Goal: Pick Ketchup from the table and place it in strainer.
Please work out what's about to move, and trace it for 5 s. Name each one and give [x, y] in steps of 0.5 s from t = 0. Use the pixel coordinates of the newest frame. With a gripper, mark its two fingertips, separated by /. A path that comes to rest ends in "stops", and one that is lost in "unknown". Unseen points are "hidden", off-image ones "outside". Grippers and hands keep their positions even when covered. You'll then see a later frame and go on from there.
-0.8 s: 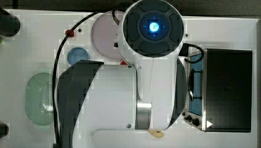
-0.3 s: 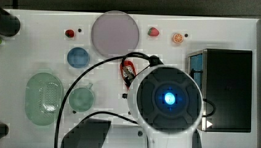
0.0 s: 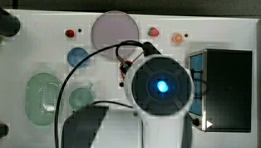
red ketchup bottle: [129, 76] [129, 76] [129, 76] hidden [130, 76] [131, 78] [131, 79] [140, 85] [153, 93] stops
gripper: [150, 93]/[130, 73] [146, 83]/[125, 78] [143, 80]/[124, 81] [138, 77]/[121, 79] [135, 87]/[123, 89] [136, 81]/[124, 83] [132, 81]/[116, 83] [92, 79]/[76, 81] [50, 94]/[35, 94] [40, 101]/[26, 100] [50, 101]/[30, 98]

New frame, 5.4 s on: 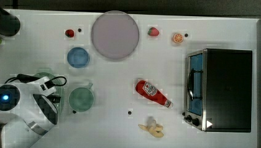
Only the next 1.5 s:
gripper: [55, 98]/[35, 94] [64, 86]/[41, 75] [106, 82]/[84, 61] [154, 79]/[135, 54]

